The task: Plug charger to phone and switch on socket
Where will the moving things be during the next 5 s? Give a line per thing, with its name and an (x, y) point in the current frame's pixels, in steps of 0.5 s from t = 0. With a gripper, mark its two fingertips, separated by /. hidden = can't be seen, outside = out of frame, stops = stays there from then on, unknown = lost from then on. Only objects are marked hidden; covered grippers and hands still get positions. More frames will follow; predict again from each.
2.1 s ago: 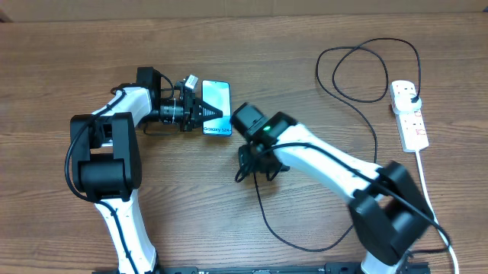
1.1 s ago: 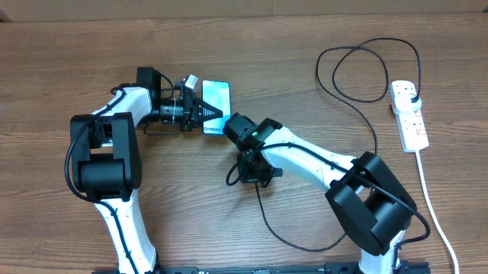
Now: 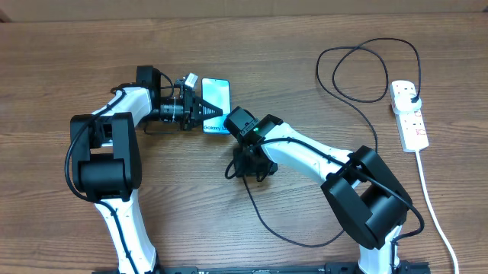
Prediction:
Galaxy smartphone: (216, 107) (216, 106) (216, 105) (216, 103) (216, 100) (215, 97) (216, 96) (220, 96) stops
black charging cable connector: hidden hidden hidden (215, 156) (216, 145) (221, 140) (224, 139) (222, 135) stops
robot's left gripper: (222, 112)/(222, 112) (222, 112)/(222, 112) (222, 111)/(222, 111) (222, 110)/(222, 110) (221, 106)/(221, 106) (219, 103)/(219, 102) (219, 102)/(219, 102) (228, 102)/(228, 102) stops
robot's right gripper: (241, 172)/(257, 171) (245, 170)/(251, 169) (248, 169)/(248, 169) (230, 168)/(230, 168) (211, 157)/(211, 157) (226, 145)/(226, 145) (221, 145)/(221, 145) (217, 144)/(217, 144) (223, 138)/(223, 138) stops

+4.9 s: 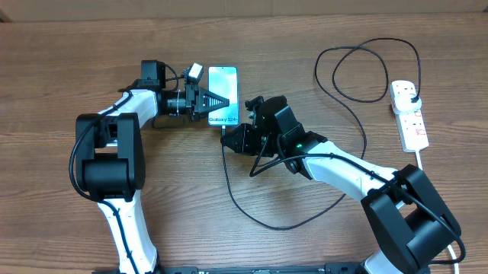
robot's right gripper: (224, 140)/(224, 140) (224, 139)/(224, 139) (226, 137)/(226, 137) (226, 126)/(226, 126) (228, 119)/(238, 122) (227, 134)/(238, 137) (219, 142)/(229, 144) (222, 142)/(229, 143) (224, 142)/(227, 142) stops

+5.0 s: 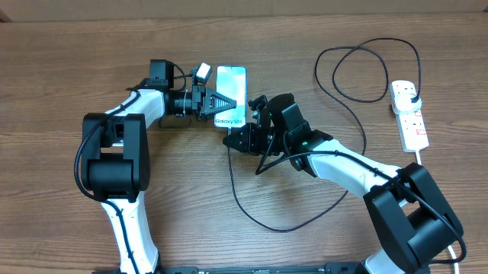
Galaxy smartphone: (231, 97) (237, 100) (237, 100) (238, 100) (238, 100) (238, 100) (237, 100) (238, 99) (237, 98) (242, 101) (252, 105)
black charging cable connector: (230, 134) (234, 135) (234, 136) (235, 136) (235, 136) (235, 136) (234, 135) (235, 135) (234, 134) (238, 137) (247, 141)
robot's right gripper: (227, 140)/(227, 140) (220, 129)/(240, 134) (233, 120)/(251, 127) (234, 122)/(250, 128) (237, 124)/(246, 128) (235, 138)/(248, 144) (225, 149)/(235, 152) (227, 146)/(227, 146) (222, 133)/(233, 137) (230, 119)/(250, 127) (256, 104)/(265, 111)

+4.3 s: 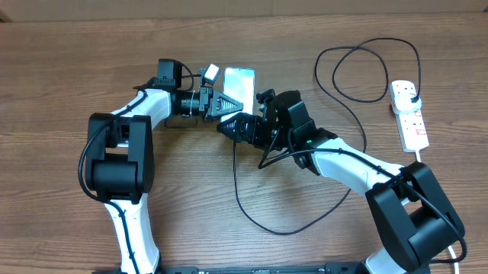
Galaxy smartphone: (238, 99) (248, 103) (259, 107) (269, 111) (269, 113) (270, 111) (269, 109) (270, 109) (271, 110) (277, 126) (283, 130)
black charging cable connector: (235, 135) (243, 140) (252, 144) (260, 149) (261, 150) (261, 148) (261, 146) (262, 146) (262, 147) (267, 160) (272, 163)
robot's left gripper: (242, 106)/(242, 106) (242, 107)/(242, 106) (259, 113)/(259, 113) (273, 120)/(273, 120) (274, 121)/(274, 121) (274, 120)/(274, 120) (274, 117)/(274, 117) (274, 119)/(274, 116) (271, 120)/(274, 110) (244, 106)/(246, 94) (242, 105)/(246, 94)
robot's right gripper: (221, 127)/(242, 134) (246, 112)/(257, 118) (271, 98)/(276, 103) (275, 99)/(277, 101) (275, 104)/(278, 108) (271, 111)/(273, 113) (272, 107)/(273, 108) (273, 107)/(273, 107) (274, 109)/(274, 109) (279, 125)/(279, 125) (289, 132)/(289, 132)

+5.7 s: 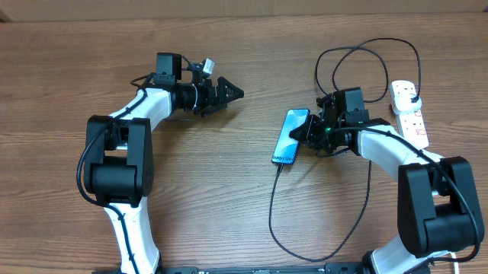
robot's left gripper: (227, 104)/(243, 93) (226, 104)/(243, 94) (226, 104)/(243, 94) (226, 104)/(243, 94) (226, 104)/(243, 94) (226, 104)/(243, 94) (226, 104)/(243, 94) (226, 104)/(243, 94) (218, 103)/(238, 93) (199, 94)/(224, 85) (194, 92)/(220, 83)
robot's right gripper: (293, 135)/(293, 135) (292, 137)/(295, 138) (290, 136)/(296, 139) (290, 135)/(297, 139) (290, 134)/(298, 139) (293, 133)/(303, 139) (293, 132)/(306, 139) (292, 131)/(307, 140) (286, 126)/(309, 140) (286, 128)/(310, 143) (331, 113)/(364, 131)

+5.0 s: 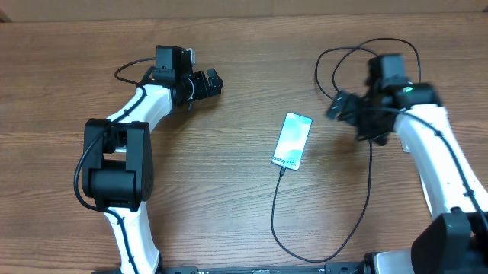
robot's right gripper: (331, 113)/(364, 131) (412, 97)/(443, 125) (443, 89)/(473, 118) (431, 107)/(459, 133) (429, 112)/(456, 138) (424, 113)/(449, 138) (425, 112)/(448, 139) (420, 112)/(441, 140) stops

